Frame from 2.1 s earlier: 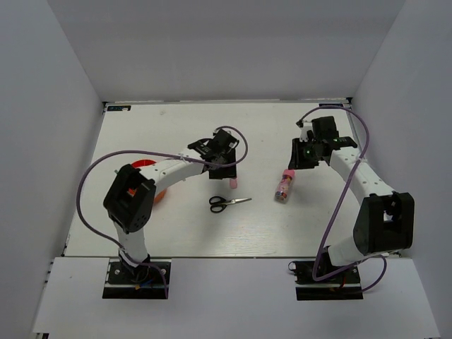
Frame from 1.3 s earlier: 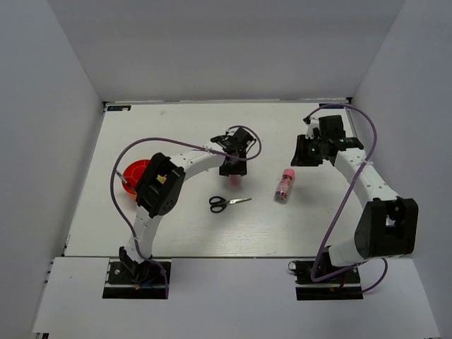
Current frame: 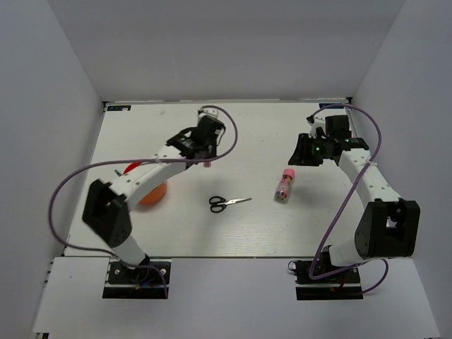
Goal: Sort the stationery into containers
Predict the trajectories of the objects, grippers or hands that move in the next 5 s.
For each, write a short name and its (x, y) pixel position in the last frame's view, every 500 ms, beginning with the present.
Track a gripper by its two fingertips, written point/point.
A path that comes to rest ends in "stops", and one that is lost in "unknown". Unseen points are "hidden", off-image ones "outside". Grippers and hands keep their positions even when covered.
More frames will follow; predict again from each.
robot's left gripper: (205, 152)/(211, 153) (155, 150)/(160, 149) (148, 149)/(154, 148) (147, 154)/(153, 154) (145, 156)/(151, 155) (142, 157)/(150, 155) (192, 156)/(206, 159) (206, 195)/(211, 196) (207, 200)/(214, 200) stops
robot's right gripper: (289, 163)/(296, 163) (282, 169)/(282, 169) (278, 169)/(278, 169) (279, 169)/(279, 169) (278, 170)/(280, 169) (278, 171)/(280, 170) (283, 170)/(290, 169) (287, 169)/(296, 169) stops

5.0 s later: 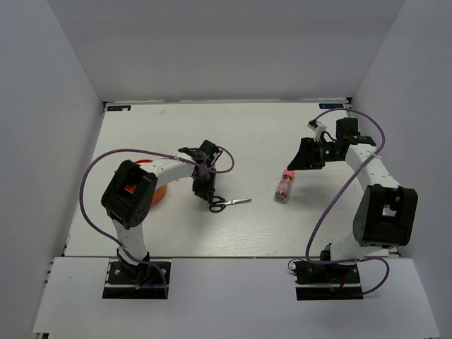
black-handled scissors: (228, 203) (227, 203) (225, 196) (206, 169) hidden (119, 168) (116, 172) (118, 172) (122, 170) hidden hidden
robot's left gripper: (208, 199)/(212, 200) (210, 200)/(213, 200) (210, 200)/(210, 200) (178, 160)/(178, 160) (112, 151)/(112, 151) (101, 161)/(101, 161) (100, 162)/(100, 162) (106, 158)/(106, 158) (111, 151)/(111, 151) (118, 150)/(123, 157) (122, 138)/(132, 151)

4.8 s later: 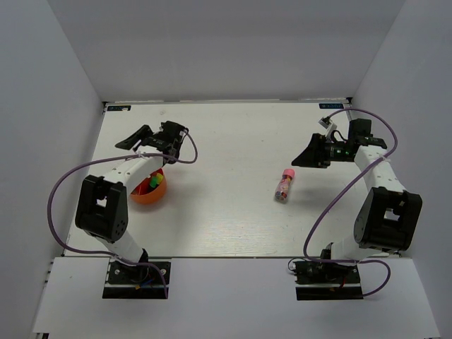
clear tube with pink cap: (285, 186) (285, 186) (285, 186) (285, 186) (285, 186) (285, 186) (274, 188) (257, 192) (251, 194) (245, 193) (195, 177)
robot's left gripper: (117, 145)/(126, 158) (157, 132)/(157, 132) (239, 156)/(253, 169) (270, 171)/(287, 180) (278, 176)/(294, 185) (280, 175)/(295, 186) (276, 181)/(285, 188) (248, 191)/(258, 200) (249, 188)/(260, 199) (247, 185)/(255, 192) (220, 174)/(230, 179)
robot's right gripper: (292, 163)/(299, 164) (295, 161)/(303, 163) (313, 163)/(329, 164) (325, 163)/(325, 163) (324, 162)/(324, 162) (324, 161)/(325, 161) (326, 160)/(326, 161) (326, 160)/(326, 161) (325, 160)/(326, 161) (327, 160)/(328, 161) (324, 158)/(324, 158)

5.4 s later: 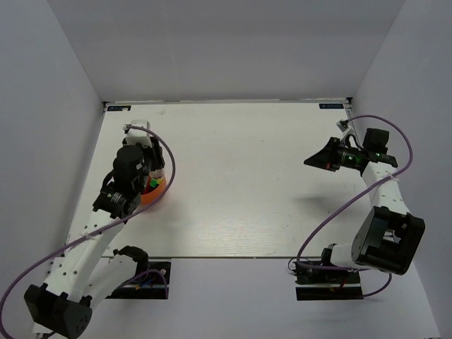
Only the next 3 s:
clear tube with pink cap: (156, 165) (144, 165) (141, 171) (141, 173) hidden hidden hidden
robot's left gripper: (147, 147)/(160, 147) (128, 143)/(141, 141) (127, 149)/(140, 147) (128, 150)/(141, 149) (128, 152)/(140, 150) (127, 157)/(141, 155) (122, 157)/(143, 153)
robot's right gripper: (305, 161)/(305, 161) (298, 166)/(298, 166) (296, 168)/(296, 168) (296, 169)/(296, 169) (296, 168)/(296, 168) (296, 168)/(296, 167) (296, 168)/(298, 165)

